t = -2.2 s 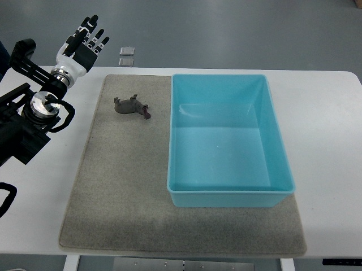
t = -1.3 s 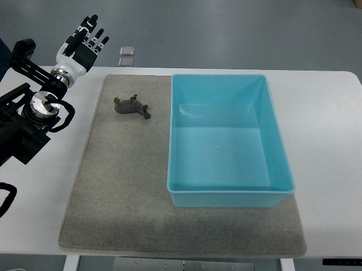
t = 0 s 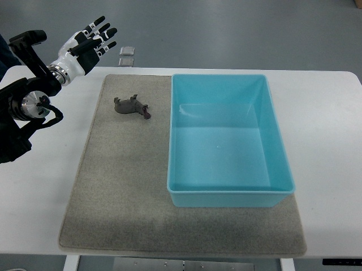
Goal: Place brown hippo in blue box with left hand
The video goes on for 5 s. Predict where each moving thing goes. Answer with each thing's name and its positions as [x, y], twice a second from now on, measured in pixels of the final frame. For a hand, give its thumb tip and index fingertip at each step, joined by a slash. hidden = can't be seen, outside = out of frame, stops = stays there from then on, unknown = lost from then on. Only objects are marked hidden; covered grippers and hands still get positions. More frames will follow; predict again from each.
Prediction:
brown toy hippo: [131, 107] [131, 107] [131, 107] [131, 107] [131, 107] [131, 107] [131, 107] [131, 108] [129, 111] [130, 106] [135, 89]
left robot hand: [115, 30]/[103, 18] [130, 61]/[121, 33] [134, 92]/[141, 53] [126, 107]/[144, 71] [127, 117]/[148, 82] [126, 121]/[149, 88] [126, 124]/[149, 93] [128, 120]/[147, 99] [131, 116]/[141, 106] [133, 108]/[141, 102] [138, 90]/[147, 85]

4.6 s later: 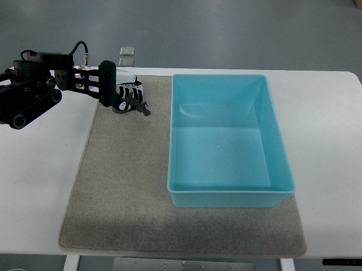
brown toy hippo: [130, 105] [137, 85] [162, 66] [195, 85] [201, 102] [205, 111] [210, 126] [207, 132] [205, 135] stops
left robot hand: [133, 107]/[141, 101] [139, 86]/[149, 81] [162, 69]/[173, 62] [193, 89]/[206, 81] [200, 106]/[213, 99] [202, 114]/[216, 108] [203, 115]/[220, 101] [195, 96]/[211, 81] [185, 80]/[196, 56] [171, 67]/[173, 27] [155, 46]/[142, 3]

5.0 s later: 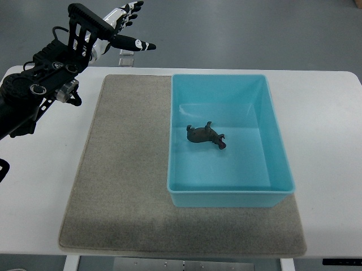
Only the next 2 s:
left robot hand: [155, 47]/[143, 3] [145, 31]/[128, 7] [134, 18]/[115, 10] [125, 17]/[111, 11] [128, 23]/[115, 18]

